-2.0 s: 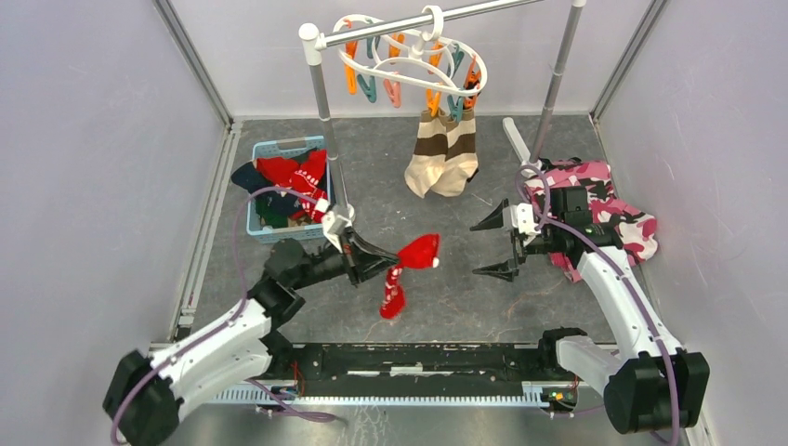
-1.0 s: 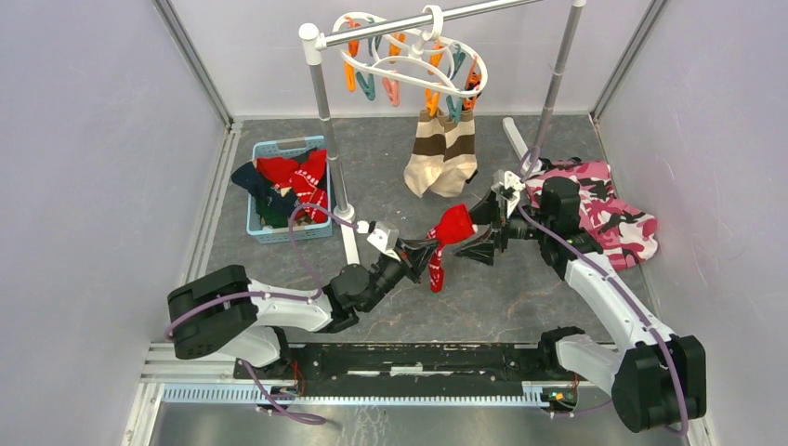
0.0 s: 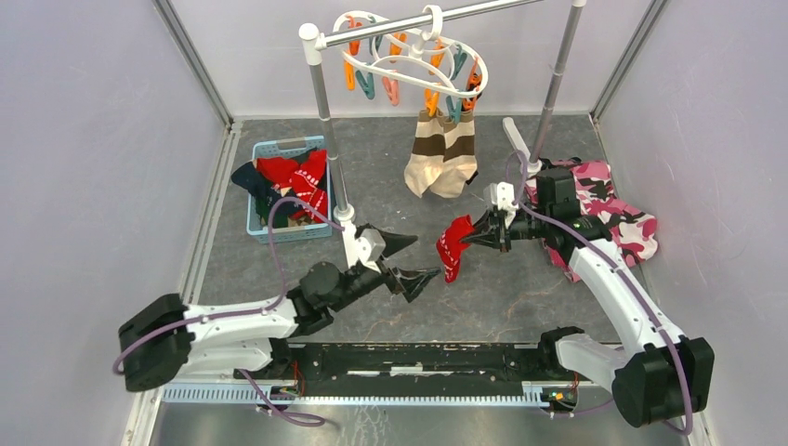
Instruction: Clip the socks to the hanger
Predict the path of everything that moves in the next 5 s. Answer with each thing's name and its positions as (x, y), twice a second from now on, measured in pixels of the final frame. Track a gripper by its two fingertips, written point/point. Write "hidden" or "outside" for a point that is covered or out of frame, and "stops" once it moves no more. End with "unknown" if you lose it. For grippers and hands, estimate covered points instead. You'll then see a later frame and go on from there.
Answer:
red patterned sock: (453, 246) (451, 273) (451, 276) (450, 276) (445, 267) stops
robot's left gripper: (419, 237)/(439, 266) (440, 246)/(448, 279) (460, 267)/(460, 275) (449, 269)/(449, 269) (440, 256)/(440, 256) (441, 252)/(441, 252) (441, 252)/(441, 252) (443, 255)/(443, 255) (412, 222)/(428, 249) (380, 164)/(404, 176) (382, 118)/(404, 122)
robot's right gripper: (459, 238)/(459, 238) (460, 273)/(460, 273) (459, 277)/(459, 277) (461, 284)/(453, 262) (453, 278)/(445, 253) (450, 269)/(446, 257) (454, 261)/(451, 251) (452, 254)/(452, 254) (452, 251)/(452, 251) stops

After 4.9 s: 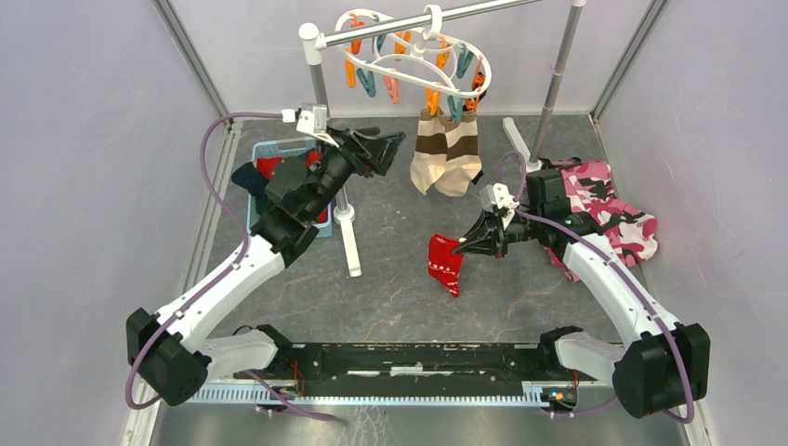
brown and beige striped sock: (462, 155) (461, 156) (461, 155) (458, 157) (453, 160) (452, 161) (458, 159) (474, 150) (459, 150) (456, 153) (446, 158)
robot's left gripper: (380, 128)/(402, 132) (386, 107)/(408, 110) (384, 90)/(405, 91) (382, 79)/(403, 80) (383, 73)/(401, 74) (391, 72)/(397, 72) (390, 73)/(390, 73) (402, 92)/(402, 92) (398, 91)/(398, 91) (395, 95)/(403, 92) (390, 99)/(404, 95)

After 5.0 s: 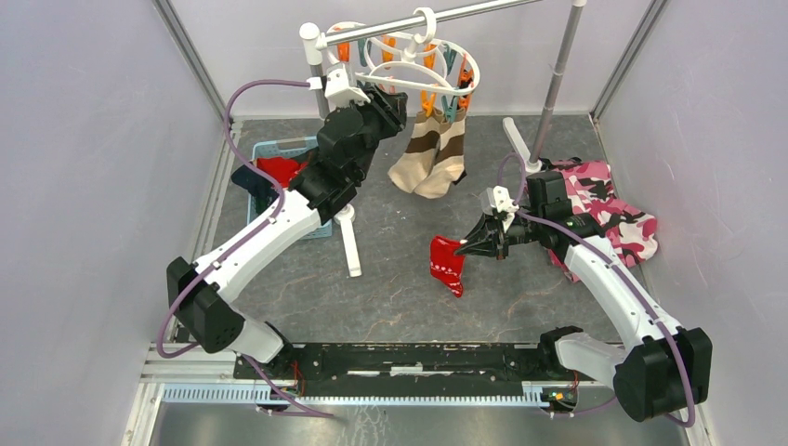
white round clip hanger: (404, 62) (405, 61) (406, 60) (409, 58) (408, 57) (406, 55) (412, 54) (413, 53) (409, 54) (416, 61) (427, 73)
brown and beige striped sock: (416, 154) (420, 153) (424, 153) (424, 151) (419, 153) (410, 153) (416, 151) (416, 151) (413, 152) (429, 151) (453, 148)
brown and beige striped sock: (446, 158) (450, 159) (454, 160) (453, 159) (448, 163) (440, 164) (445, 162) (443, 163) (442, 161) (457, 155) (473, 143)
robot's left gripper: (390, 99)/(403, 94) (368, 106)/(395, 100) (368, 100)/(392, 97) (372, 94)/(394, 93) (376, 83)/(396, 83) (375, 78)/(394, 79) (379, 72)/(394, 73) (388, 71)/(388, 71) (385, 70)/(385, 70) (403, 89)/(403, 89) (434, 110)/(434, 110)

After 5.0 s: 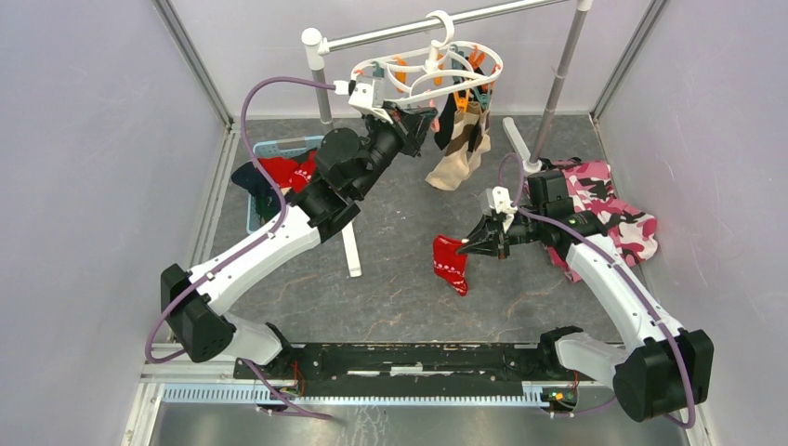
red patterned sock: (449, 262) (451, 260) (451, 249) (447, 224) (430, 197) (448, 171) (464, 161) stops
white round clip hanger: (427, 73) (425, 68) (416, 62) (419, 59) (415, 54) (422, 55) (420, 65) stops
brown and beige striped sock: (453, 148) (447, 153) (437, 150) (438, 149) (423, 148) (435, 141) (445, 141) (439, 145) stops
brown and beige striped sock: (473, 143) (474, 148) (465, 149) (467, 150) (450, 156) (467, 152) (474, 143) (460, 141) stops
robot's left gripper: (436, 110)/(436, 110) (447, 119)/(450, 120) (438, 140)/(450, 144) (387, 202)/(407, 220) (349, 198)/(375, 213) (352, 193)/(378, 207) (378, 154)/(400, 163) (386, 148)/(403, 158) (396, 143)/(415, 150) (418, 130)/(445, 133) (418, 118)/(448, 122)
robot's right gripper: (456, 248)/(456, 248) (457, 247)/(457, 247) (458, 244)/(458, 244) (460, 229)/(460, 229) (426, 176)/(426, 176) (455, 147)/(455, 147) (477, 138)/(477, 138) (473, 139)/(473, 139) stops

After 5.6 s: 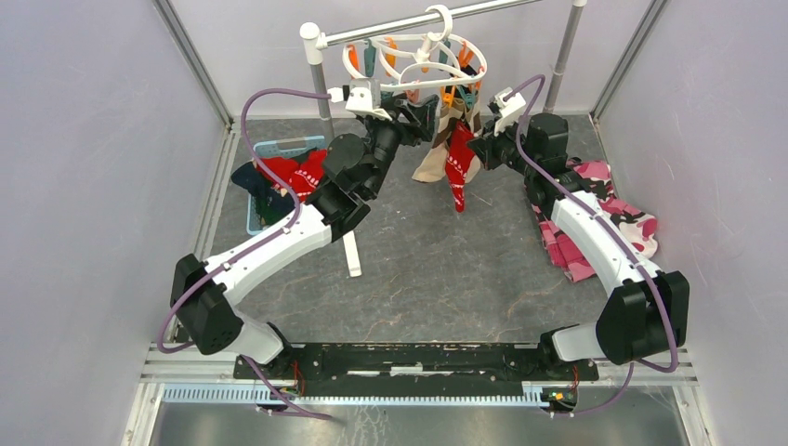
robot's left gripper: (407, 94)/(435, 95) (404, 94)/(428, 96) (398, 89)/(425, 91) (395, 105)/(424, 104) (392, 102)/(414, 97) (403, 102)/(424, 98) (402, 92)/(423, 88) (406, 89)/(428, 86) (407, 89)/(429, 86) (402, 88)/(425, 84) (409, 88)/(422, 86)

